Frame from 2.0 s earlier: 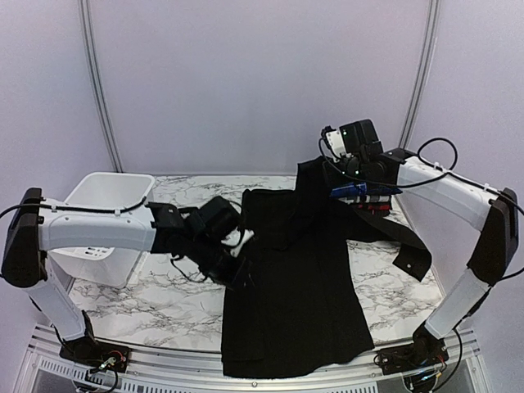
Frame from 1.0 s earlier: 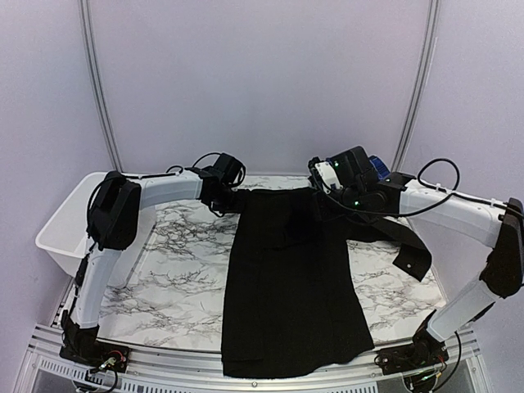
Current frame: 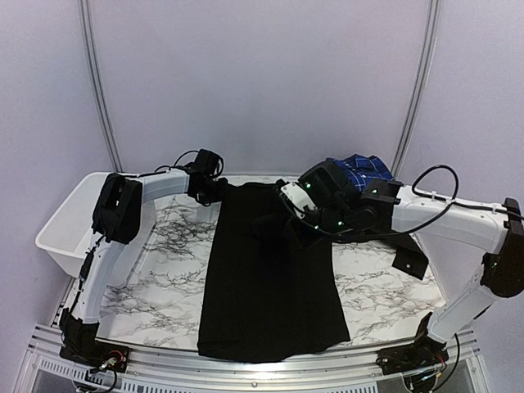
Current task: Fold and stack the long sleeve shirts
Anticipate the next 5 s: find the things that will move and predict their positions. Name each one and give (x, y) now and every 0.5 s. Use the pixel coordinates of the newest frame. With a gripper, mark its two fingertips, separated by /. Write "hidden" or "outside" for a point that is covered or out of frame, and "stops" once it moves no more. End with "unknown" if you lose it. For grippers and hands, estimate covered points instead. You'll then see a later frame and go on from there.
robot's left gripper: (223, 196)/(223, 196) (213, 200)/(228, 197) (196, 197)/(215, 192) (177, 233)/(197, 226) (188, 273)/(207, 271) (200, 296)/(218, 297) (239, 286)/(239, 286) (231, 276)/(231, 276) (219, 283)/(219, 283) (225, 240)/(225, 240) (225, 235)/(225, 235)
robot's right gripper: (284, 234)/(284, 234) (259, 285)/(259, 285) (233, 289)/(240, 281) (208, 296)/(215, 291) (217, 254)/(228, 249) (254, 233)/(267, 230) (272, 230)/(284, 227) (276, 223)/(289, 220) (273, 236)/(283, 233) (273, 250)/(282, 247) (262, 237)/(272, 234)

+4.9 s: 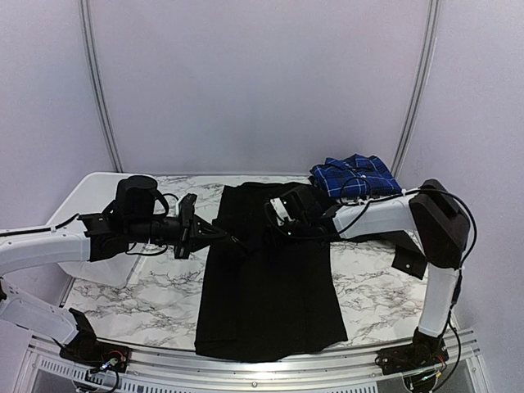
black long sleeve shirt: (275, 267) (275, 267) (275, 267) (275, 267) (275, 267) (275, 267) (275, 267) (275, 267) (275, 267) (265, 262) (251, 256)
robot's left gripper: (225, 235)/(225, 235) (226, 236)/(226, 236) (221, 244)/(221, 244) (204, 288)/(204, 288) (217, 308)/(217, 307) (216, 327)/(221, 323) (202, 307)/(220, 300) (214, 267)/(236, 265) (236, 235)/(255, 232) (223, 230)/(240, 223) (210, 223)/(227, 216)
robot's right gripper: (264, 239)/(273, 236) (264, 242)/(271, 240) (271, 238)/(271, 238) (276, 239)/(276, 239) (273, 240)/(279, 238) (274, 231)/(283, 228) (273, 235)/(283, 232) (289, 231)/(300, 228) (308, 225)/(323, 222) (319, 214)/(336, 212) (327, 225)/(346, 223)

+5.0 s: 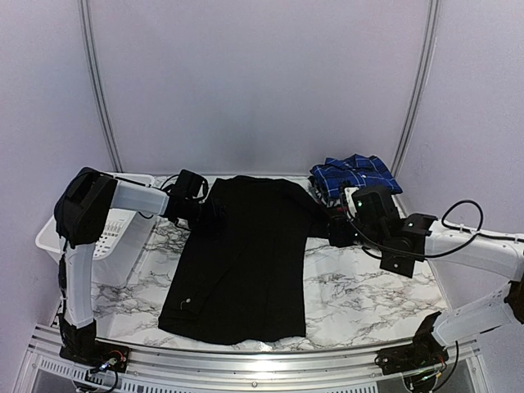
robot's left gripper: (210, 223)/(227, 216) (218, 221)/(237, 217) (224, 208)/(243, 202) (224, 210)/(243, 205) (225, 209)/(243, 203) (238, 219)/(257, 215) (284, 237)/(303, 244) (286, 250)/(310, 261) (294, 241)/(316, 250) (306, 244)/(306, 244) (282, 206)/(282, 206)
robot's right gripper: (325, 226)/(344, 224) (372, 236)/(392, 241) (408, 250)/(422, 263) (408, 258)/(417, 268) (406, 259)/(406, 259) (373, 233)/(373, 233) (321, 221)/(321, 221) (312, 221)/(312, 221) (310, 219)/(310, 219) (305, 216)/(311, 220) (318, 206)/(343, 213)

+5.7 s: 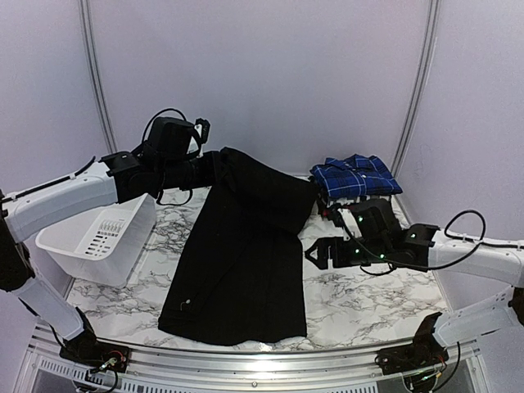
robot's left gripper: (226, 170)/(226, 170) (215, 169)/(215, 169) (215, 170)/(215, 170) (214, 167)/(214, 167) (230, 161)/(230, 161) (215, 145)/(215, 145) (186, 138)/(186, 138) (175, 138)/(175, 138) (175, 139)/(175, 139) (176, 144)/(176, 143) (175, 144)/(175, 144)
robot's right gripper: (305, 255)/(332, 253) (299, 311)/(317, 310) (294, 338)/(304, 337) (304, 335)/(304, 335) (334, 317)/(334, 317) (315, 319)/(315, 319) (305, 316)/(305, 316) (268, 316)/(268, 316) (265, 320)/(278, 312) (280, 338)/(289, 329) (279, 335)/(287, 327)

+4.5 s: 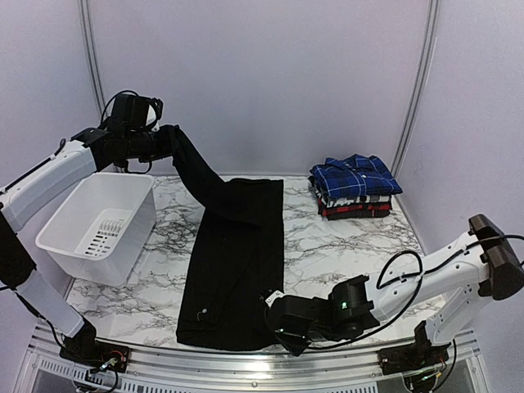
black long sleeve shirt: (234, 255) (234, 255) (234, 259) (234, 262) (233, 264) (234, 266) (234, 269) (235, 269) (237, 267) (240, 265) (243, 259)
robot's left gripper: (176, 144)/(176, 144) (175, 144)/(175, 144) (175, 144)/(176, 144) (174, 143)/(175, 143) (176, 143)/(176, 143) (178, 145)/(178, 145) (181, 150)/(181, 150) (183, 151)/(183, 151) (186, 154)/(187, 154) (198, 156)/(199, 156) (202, 144)/(203, 144)
robot's right gripper: (279, 336)/(288, 328) (279, 334)/(286, 327) (281, 325)/(281, 325) (277, 345)/(277, 344) (276, 351)/(281, 346) (275, 354)/(275, 354) (270, 368)/(279, 358) (273, 255)/(280, 254) (270, 230)/(276, 231) (273, 208)/(277, 210) (282, 205)/(293, 206)

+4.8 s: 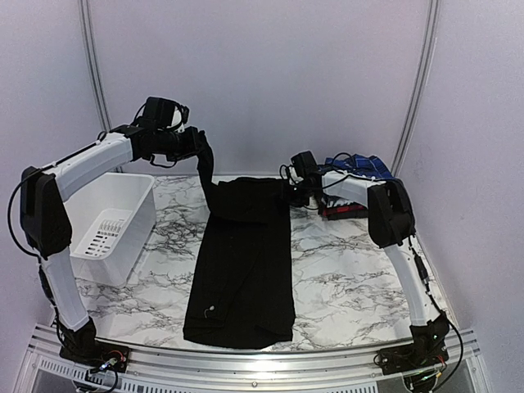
robot's left gripper: (201, 147)/(202, 147) (204, 143)/(204, 142) (204, 143)/(204, 143) (204, 148)/(204, 148) (204, 148)/(204, 148) (202, 143)/(202, 143) (205, 142)/(206, 142) (242, 217)/(242, 217) (205, 191)/(205, 191) (186, 151)/(186, 151) (204, 164)/(204, 164)
robot's right gripper: (277, 201)/(285, 203) (261, 230)/(275, 228) (246, 328)/(261, 322) (247, 327)/(263, 321) (254, 324)/(258, 323) (247, 325)/(247, 325) (238, 335)/(255, 327) (278, 245)/(299, 246) (289, 235)/(305, 236) (265, 214)/(269, 215) (257, 225)/(260, 225)

